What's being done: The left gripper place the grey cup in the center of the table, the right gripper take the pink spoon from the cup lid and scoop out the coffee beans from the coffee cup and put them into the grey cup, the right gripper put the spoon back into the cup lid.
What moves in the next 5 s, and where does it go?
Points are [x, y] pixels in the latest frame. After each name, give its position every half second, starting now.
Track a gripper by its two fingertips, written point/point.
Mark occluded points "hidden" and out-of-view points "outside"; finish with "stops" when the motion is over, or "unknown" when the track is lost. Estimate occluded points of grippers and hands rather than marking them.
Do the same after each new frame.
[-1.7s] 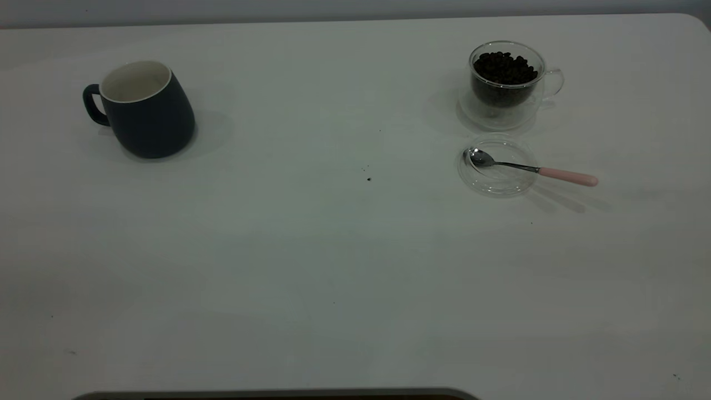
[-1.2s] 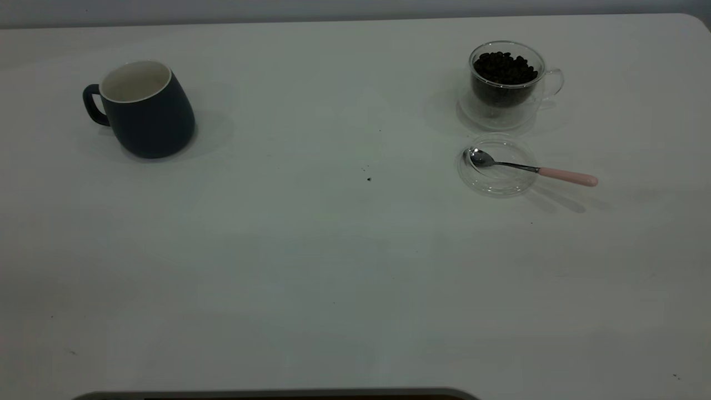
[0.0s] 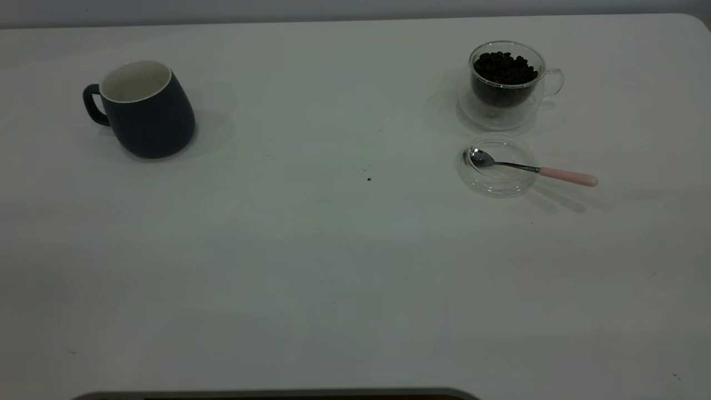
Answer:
dark grey mug: [142, 109] [142, 109] [142, 109] [142, 109] [142, 109] [142, 109] [175, 102] [258, 101] [307, 105] [334, 108] [334, 108]
robot's left gripper: outside outside outside outside/[45, 0] [32, 59]/[40, 87] [78, 76]/[79, 107] [127, 74]/[124, 107] [223, 67]/[219, 102] [286, 68]/[281, 105] [298, 64]/[301, 100] outside

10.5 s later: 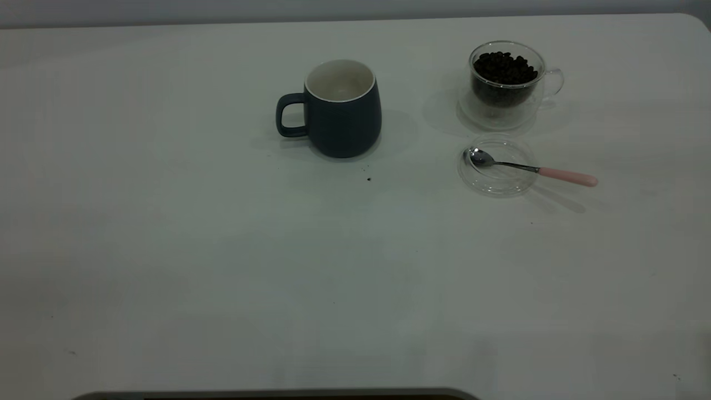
robot's right gripper: outside outside [678, 53]/outside [613, 117]/[648, 162] [600, 151]/[621, 194] [575, 165]/[590, 206] [564, 169]/[577, 209] [559, 151]/[569, 187] [563, 166]/[573, 196] [579, 155]/[591, 180] [575, 152]/[586, 178]

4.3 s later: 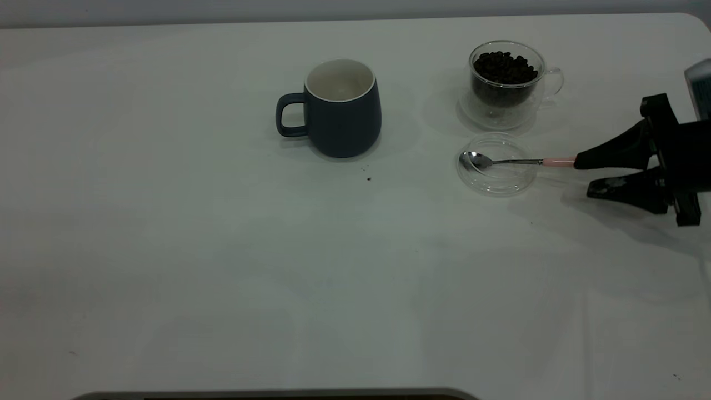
pink-handled spoon: [531, 162] [531, 162] [531, 162] [531, 162] [530, 161] [532, 148] [553, 104] [574, 61] [575, 51] [559, 68] [563, 69]
robot's right gripper: [579, 164]/[591, 191] [579, 153]/[592, 178] [573, 142]/[581, 165] [574, 149]/[582, 170] [573, 151]/[579, 172] [574, 153]/[576, 161] [595, 106]/[597, 114] [621, 44]/[626, 50] [615, 39]/[620, 44] [596, 61]/[600, 67] [601, 67]/[603, 75]

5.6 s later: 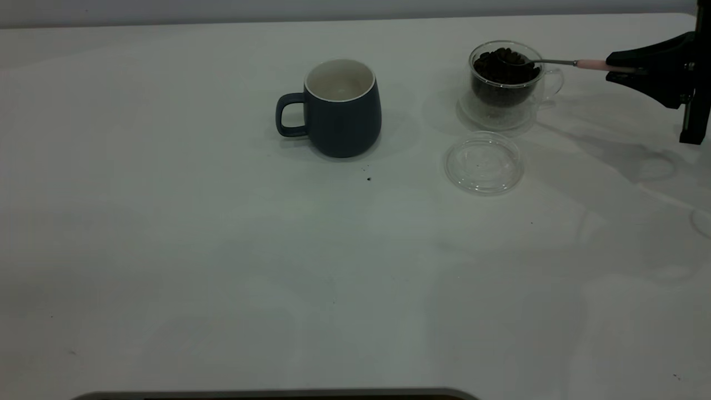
pink-handled spoon: [570, 63] [541, 67] [480, 77] [448, 48] [402, 31] [406, 51] [412, 52] [460, 14] [562, 90] [557, 135] [536, 149]
dark coffee bean: [510, 58] [481, 62] [419, 76] [384, 51] [338, 48] [269, 270] [211, 354] [202, 359] stops
robot's right gripper: [611, 65]/[611, 74] [584, 68]/[584, 77] [523, 73]/[524, 82] [492, 45]/[493, 54] [446, 25]/[448, 35] [449, 46]/[452, 53] [452, 55]/[456, 57] outside [628, 90]/[630, 99] [603, 138]/[605, 146] [568, 144]/[570, 152]

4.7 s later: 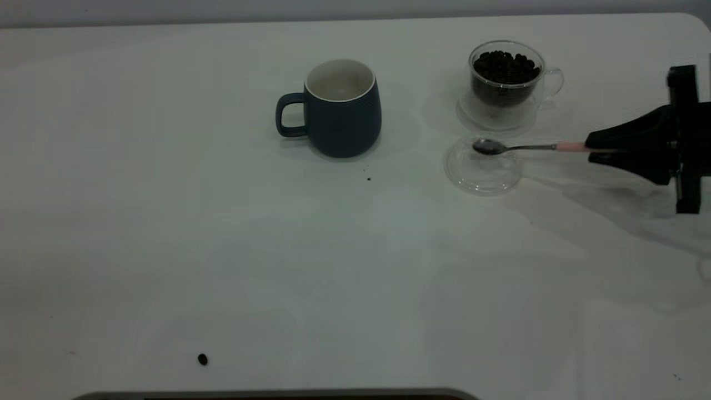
pink-handled spoon: [549, 147] [529, 151] [528, 151] [522, 155] [516, 160] stops
robot's right gripper: [591, 145]/[593, 154] [569, 147]/[571, 155] [569, 149]/[571, 157] [551, 148]/[560, 173] [558, 158]/[571, 190] [681, 165]/outside outside outside outside outside outside

